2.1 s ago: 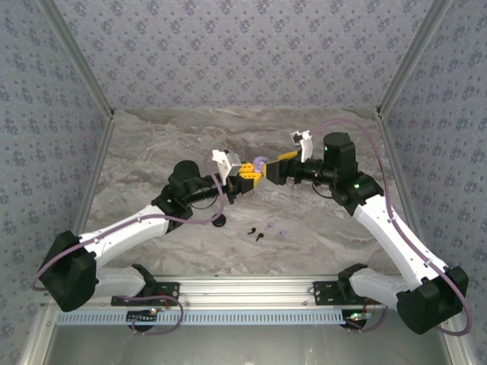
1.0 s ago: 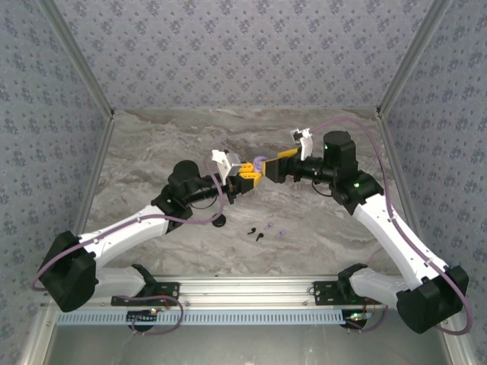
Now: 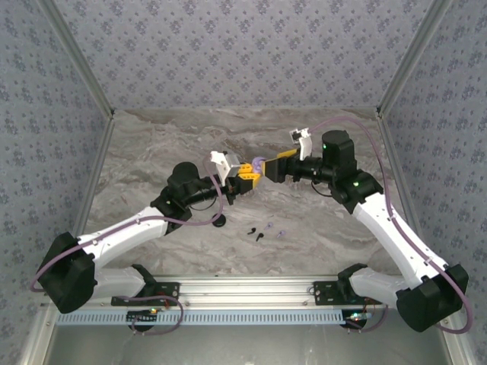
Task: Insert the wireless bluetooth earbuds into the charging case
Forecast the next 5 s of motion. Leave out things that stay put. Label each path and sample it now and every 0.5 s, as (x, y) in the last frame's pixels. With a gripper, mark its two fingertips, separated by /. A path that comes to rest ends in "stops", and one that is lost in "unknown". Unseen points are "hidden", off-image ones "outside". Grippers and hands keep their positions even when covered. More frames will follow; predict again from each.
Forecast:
robot's right gripper: (262, 164)/(278, 157) (263, 161)/(279, 154) (263, 160)/(279, 154) (270, 153)/(285, 148) (252, 167)/(261, 160) (257, 167)/(264, 156) (258, 169)/(269, 157) (253, 169)/(261, 159) (259, 175)/(264, 163) (280, 162)/(302, 155) (287, 162)/(310, 160)

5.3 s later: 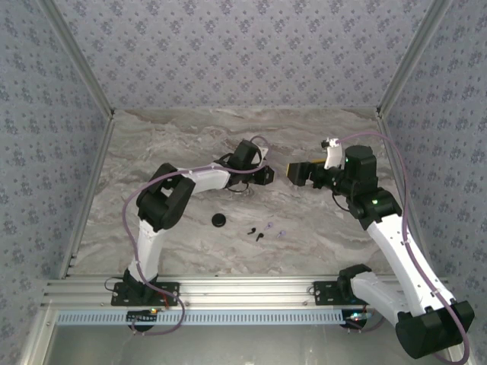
black charging case: (218, 221) (218, 221) (218, 221) (218, 221) hidden hidden hidden hidden (251, 157) stops
robot's left gripper: (270, 176)/(272, 177) (263, 176)/(274, 178) (227, 152)/(243, 155) (161, 169)/(181, 161) (149, 173)/(169, 162) (148, 174)/(168, 163) (165, 157)/(182, 151) (222, 146)/(230, 151) (243, 156)/(248, 162) (250, 162)/(252, 163) (250, 158)/(252, 160)
robot's right gripper: (289, 166)/(311, 163) (286, 165)/(307, 162) (267, 184)/(288, 176) (218, 215)/(235, 199) (212, 228)/(225, 210) (218, 225)/(225, 215) (232, 188)/(240, 179) (249, 166)/(258, 154) (249, 165)/(257, 153) (249, 166)/(258, 153) (270, 163)/(294, 141)

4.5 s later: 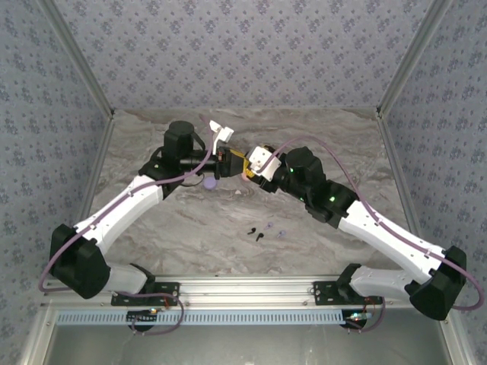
black charging case: (251, 157) (253, 157) (259, 159) (260, 156) (259, 155) (251, 157) (242, 159) (235, 161) (231, 161) stops
robot's left gripper: (250, 162)/(252, 163) (250, 158)/(252, 160) (259, 161)/(260, 165) (259, 159)/(260, 163) (258, 159)/(259, 162) (260, 162)/(261, 165) (248, 161)/(250, 164) (229, 165)/(232, 168) stops
robot's right gripper: (249, 166)/(258, 153) (271, 163)/(295, 141) (270, 158)/(285, 145) (268, 153)/(282, 142) (267, 149)/(281, 138) (267, 146)/(282, 136) (281, 164)/(300, 157) (262, 218)/(275, 217) (258, 234)/(269, 233) (256, 235)/(266, 234) (256, 236)/(265, 235)

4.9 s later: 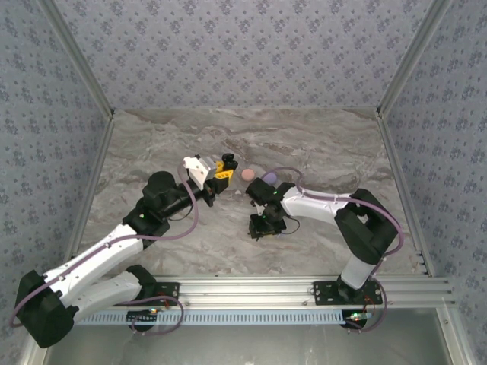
black charging case: (229, 162) (229, 162) (230, 163) (239, 163) (252, 161) (253, 162) (253, 162) (253, 162) (249, 159) (225, 158) (220, 159)
black earbud: (259, 236) (261, 238) hidden hidden hidden hidden hidden hidden (250, 158) (228, 158) (223, 158)
robot's left gripper: (228, 167)/(231, 170) (228, 167)/(231, 170) (228, 168)/(231, 171) (236, 169)/(239, 173) (251, 166)/(253, 170) (251, 167)/(253, 171) (251, 167)/(253, 171) (252, 167)/(254, 171) (250, 165)/(253, 168) (222, 163)/(226, 166) (219, 164)/(222, 167)
robot's right gripper: (256, 236)/(265, 235) (258, 236)/(265, 235) (258, 233)/(263, 231) (271, 181)/(276, 181) (266, 155)/(270, 154) (260, 156)/(265, 155) (257, 157)/(262, 155) (256, 162)/(261, 160) (267, 160)/(278, 156) (266, 214)/(277, 213) (256, 228)/(261, 227)

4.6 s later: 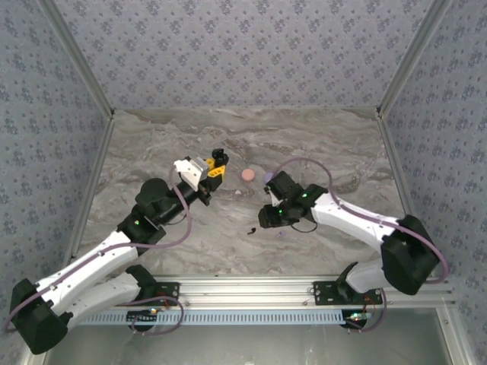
black charging case: (220, 158) (220, 159) (220, 159) (220, 160) (220, 160) (220, 160) (220, 160) (220, 160) (220, 160) (221, 160) (230, 160)
robot's left gripper: (220, 163)/(223, 166) (219, 164)/(222, 167) (219, 164)/(222, 167) (220, 165)/(223, 168) (220, 165)/(223, 168) (220, 165)/(223, 168) (220, 165)/(223, 168) (220, 165)/(223, 168) (220, 165)/(223, 168) (219, 165)/(222, 168) (232, 166)/(235, 169)
robot's right gripper: (263, 221)/(274, 220) (255, 228)/(260, 226) (253, 227)/(258, 226) (252, 227)/(256, 225) (250, 227)/(258, 225) (246, 229)/(255, 225) (250, 232)/(259, 228) (253, 233)/(261, 228) (253, 231)/(259, 228) (254, 228)/(258, 226) (265, 164)/(270, 162)

